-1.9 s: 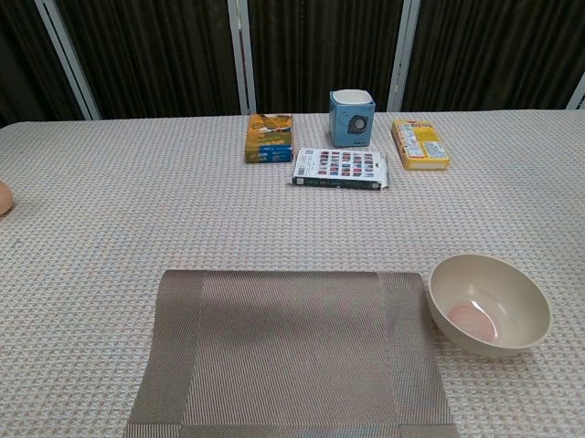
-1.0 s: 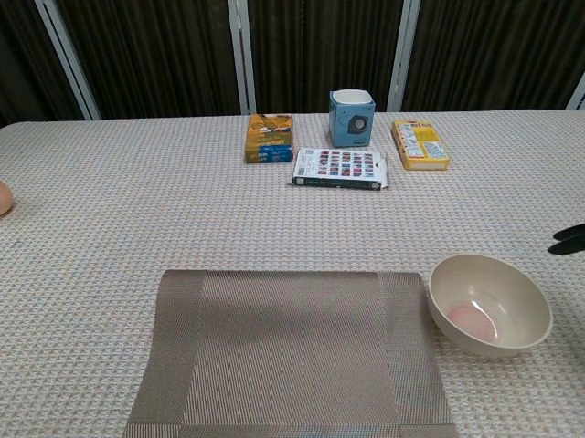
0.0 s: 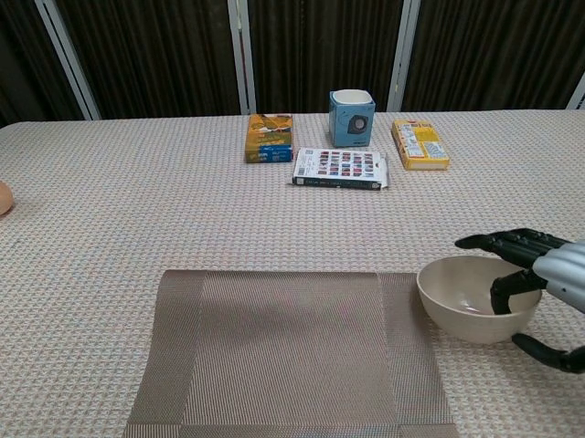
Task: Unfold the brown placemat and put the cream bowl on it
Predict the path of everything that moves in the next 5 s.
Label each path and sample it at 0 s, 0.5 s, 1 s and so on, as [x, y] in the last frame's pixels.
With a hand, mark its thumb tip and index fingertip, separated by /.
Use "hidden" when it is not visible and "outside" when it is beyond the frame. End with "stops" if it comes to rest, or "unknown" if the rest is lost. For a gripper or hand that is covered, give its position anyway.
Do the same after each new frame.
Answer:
cream bowl: [478, 298] [506, 187] [556, 155] [571, 181] [570, 189] stops
left robot hand: outside outside outside outside outside [32, 338]/[96, 255] [88, 432]/[162, 396] [101, 436]/[158, 436] [110, 436]/[161, 436] [129, 436]/[179, 436] [137, 436]/[188, 436]
right robot hand: [515, 339]/[502, 316] [537, 210]/[530, 185] [576, 171]/[575, 147] outside outside outside outside outside outside outside outside

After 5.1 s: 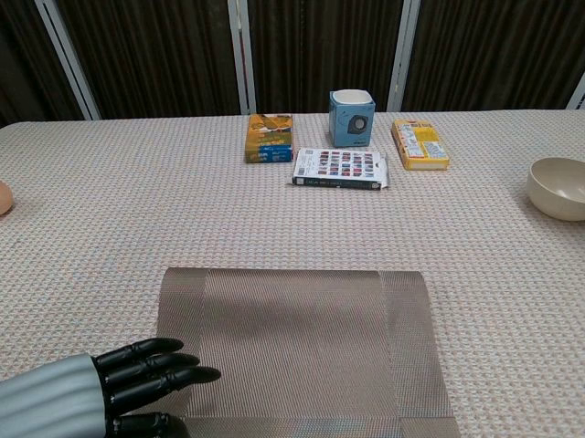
brown placemat: [294, 358] [296, 357] [296, 356] [297, 354] [298, 353] [297, 353] [297, 352] [294, 347] [280, 328] [256, 299] [249, 296]
left robot hand: [137, 436]/[188, 436] [139, 436]/[188, 436] [142, 436]/[194, 428] [145, 436]/[195, 425] [147, 435]/[188, 421] [150, 428]/[168, 427] [154, 407]/[163, 412] [183, 308]/[192, 314] [192, 183]/[200, 184] [123, 156]/[130, 151] [43, 153]/[52, 85]

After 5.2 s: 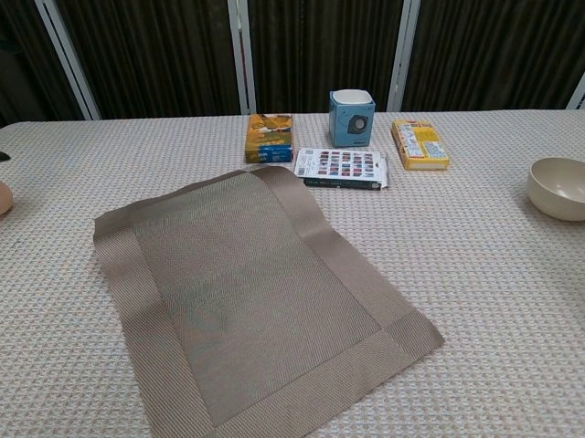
brown placemat: [250, 301] [250, 301] [250, 301] [250, 301] [249, 300] [247, 299] [240, 292] [250, 297] [301, 312] [402, 321] [407, 277]
right robot hand: outside [552, 303]/[453, 186] [468, 343]/[365, 248] [447, 355]/[346, 271] [430, 348]/[336, 266] [413, 340]/[326, 262] [399, 330]/[334, 285] [401, 312]/[372, 303] [440, 285]/[441, 296] [521, 228]/[539, 241] [459, 148]/[475, 155]

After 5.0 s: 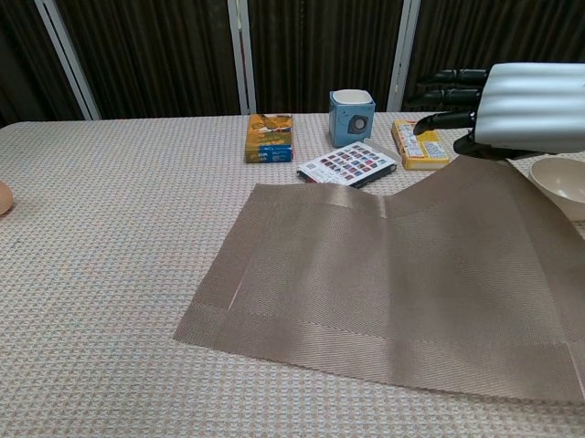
brown placemat: [407, 277] [397, 256] [388, 270] [388, 270] [388, 270] [388, 270] [388, 270] [391, 269] stops
left robot hand: outside outside outside [71, 267]/[134, 184] [175, 311]/[220, 271] [199, 330]/[240, 297] [187, 332]/[231, 298] [197, 335]/[241, 306] [211, 335]/[250, 314] [221, 333]/[250, 322] [228, 330]/[241, 329]
right robot hand: [459, 148]/[475, 155] [509, 117]/[445, 69] [569, 116]/[562, 36] outside outside outside outside outside outside outside outside

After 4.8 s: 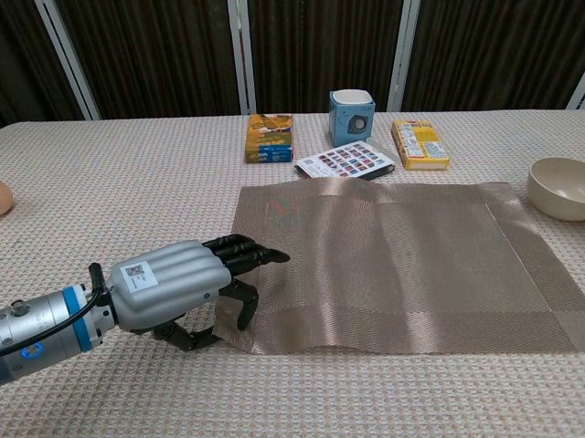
cream bowl: [569, 189] [569, 189] [569, 189] [569, 189] [569, 189] [569, 189] [569, 189] [569, 189] [569, 189] [569, 189] [558, 175]
brown placemat: [394, 269] [392, 272] [374, 299] [346, 319] [316, 333] [311, 334] stops
left robot hand: [226, 331]/[241, 328] [232, 328]/[240, 330] [209, 382]/[218, 387] [148, 394]/[157, 399] [95, 390]/[106, 394] [82, 401]/[114, 382] [40, 391]/[147, 268] [1, 297]/[77, 151] outside outside outside
right robot hand: outside outside outside outside outside outside outside outside outside [583, 219]/[564, 173] [567, 206]/[568, 189]

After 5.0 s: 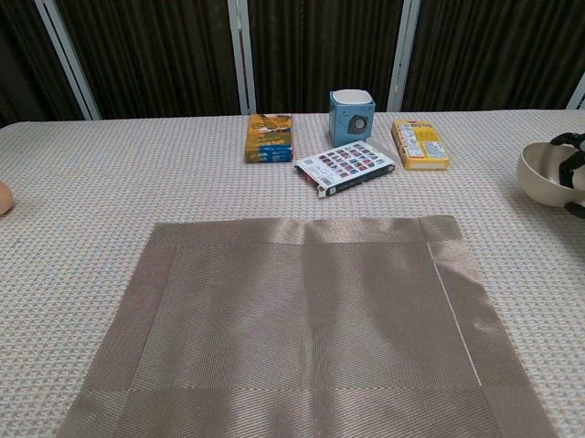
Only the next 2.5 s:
cream bowl: [558, 175] [514, 151] [371, 202] [291, 263] [282, 271] [292, 269]
right robot hand: [567, 206]/[568, 189] [526, 188]/[526, 170] [404, 238]/[399, 221] [336, 295]/[323, 281] [369, 279]/[330, 247] [523, 164]/[478, 85]

